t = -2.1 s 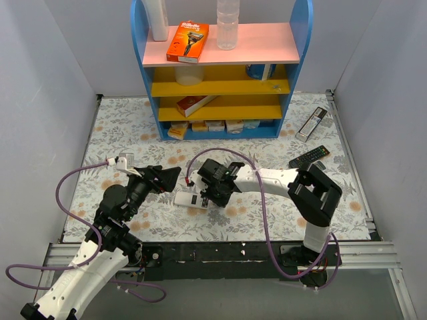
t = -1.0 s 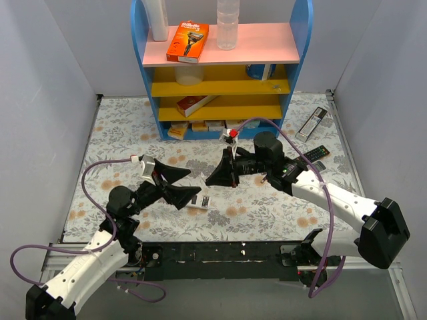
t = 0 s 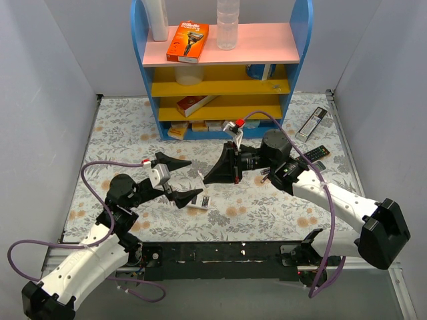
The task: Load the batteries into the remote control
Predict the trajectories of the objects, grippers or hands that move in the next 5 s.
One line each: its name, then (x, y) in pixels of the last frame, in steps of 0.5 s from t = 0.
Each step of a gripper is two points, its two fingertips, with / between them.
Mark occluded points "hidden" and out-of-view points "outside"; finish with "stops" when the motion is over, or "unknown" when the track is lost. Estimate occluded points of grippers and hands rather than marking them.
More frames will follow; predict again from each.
white battery cover: (201, 176) (199, 176) (198, 176) (198, 175) (200, 176) (203, 178) (205, 180) (207, 184) (209, 186) (211, 187) (218, 195)
robot's left gripper: (191, 162)/(203, 189) (196, 160)/(207, 187) (197, 161)/(207, 185) (199, 164)/(206, 182) (201, 166)/(207, 181) (204, 169)/(209, 183) (207, 176)/(211, 189) (208, 177)/(212, 191) (207, 178)/(212, 191) (198, 173)/(212, 192) (172, 183)/(193, 182)
robot's right gripper: (203, 179)/(203, 179) (200, 178)/(200, 178) (199, 177)/(199, 177) (199, 174)/(199, 174) (200, 174)/(199, 174) (201, 169)/(205, 166) (206, 173)/(211, 171) (203, 177)/(208, 176) (206, 181)/(207, 181) (212, 187)/(212, 187) (218, 195)/(218, 195)

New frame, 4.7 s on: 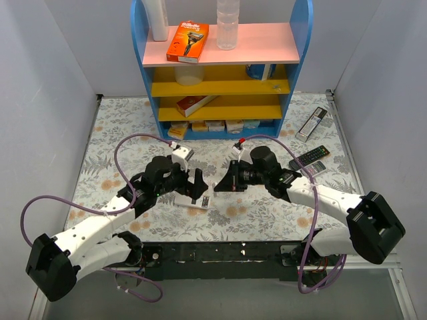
white battery cover: (214, 190) (221, 199) (227, 206) (229, 206) (231, 205) hidden hidden hidden hidden hidden hidden
robot's left gripper: (188, 176)/(207, 186) (166, 187)/(186, 182) (165, 184)/(185, 179) (164, 184)/(184, 178) (163, 185)/(184, 179) (160, 183)/(181, 178) (154, 178)/(175, 173) (153, 179)/(175, 173) (155, 182)/(177, 176) (160, 188)/(181, 182) (166, 193)/(185, 185)
robot's right gripper: (215, 189)/(215, 189) (221, 198)/(221, 198) (228, 204)/(228, 204) (233, 205)/(236, 206) (235, 197)/(248, 196) (240, 199)/(248, 183) (235, 213)/(237, 194) (234, 213)/(234, 196) (232, 210)/(232, 199) (226, 210)/(228, 199) (213, 209)/(216, 198)

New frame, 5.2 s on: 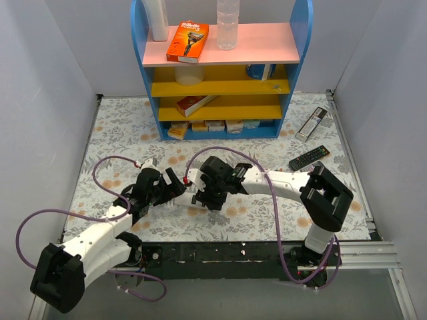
robot's left gripper: (167, 194)/(185, 186) (169, 198)/(184, 191) (170, 200)/(183, 193) (171, 200)/(182, 194) stops

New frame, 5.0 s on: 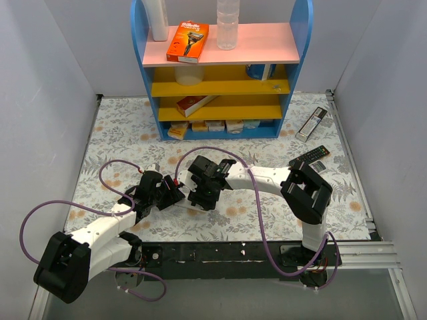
white remote control: (191, 201) (192, 202) (192, 203) (193, 203) (194, 204) (197, 205) (199, 206) (201, 206) (211, 208) stops
white battery cover: hidden hidden hidden hidden hidden (214, 210) (219, 211) (222, 211) (232, 206) stops
robot's left gripper: (175, 201)/(184, 196) (176, 200)/(182, 197) (177, 200)/(182, 197) (177, 200)/(182, 197) (178, 201)/(183, 198) (179, 201)/(184, 198) (180, 203)/(185, 200) (182, 206)/(189, 202) (193, 212)/(202, 204) (185, 210)/(199, 201) (185, 210)/(198, 204)
robot's right gripper: (205, 209)/(208, 198) (206, 210)/(209, 200) (206, 211)/(210, 201) (206, 212)/(210, 201) (203, 212)/(208, 201) (199, 211)/(204, 199) (206, 210)/(211, 201) (222, 204)/(231, 198) (235, 197)/(246, 194) (235, 204)/(246, 202) (232, 204)/(243, 204)

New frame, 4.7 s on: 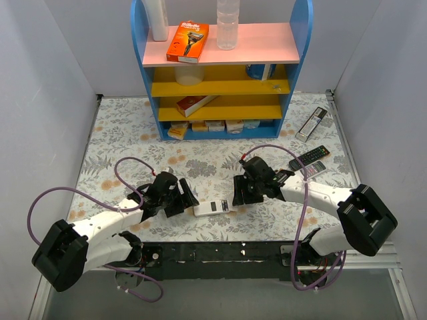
robot's left gripper: (183, 210)/(197, 202) (187, 209)/(200, 205) (191, 209)/(202, 205) stops
robot's right gripper: (233, 203)/(244, 202) (230, 203)/(241, 203) (228, 203)/(236, 204) (228, 205)/(233, 205) (226, 202)/(230, 202) (226, 200)/(232, 199) (225, 202)/(233, 201) (225, 204)/(231, 203) (225, 201)/(228, 201) stops

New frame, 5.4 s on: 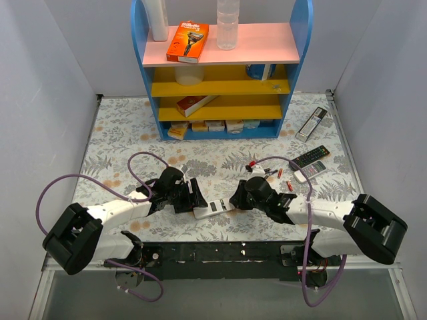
robot's left gripper: (193, 209)/(206, 204) (187, 207)/(204, 203) (183, 207)/(201, 204) (184, 207)/(202, 204) (186, 207)/(203, 204) (187, 207)/(204, 204) (188, 207)/(204, 204) (188, 207)/(204, 204) (188, 207)/(204, 204) (190, 207)/(205, 204) (191, 208)/(200, 206)
robot's right gripper: (230, 199)/(233, 199) (232, 197)/(242, 195) (230, 198)/(241, 196) (229, 204)/(241, 202) (228, 205)/(238, 204) (229, 205)/(235, 205) (227, 205)/(231, 205) (227, 201)/(233, 200) (228, 204)/(235, 204) (225, 204)/(232, 204) (226, 204)/(231, 204)

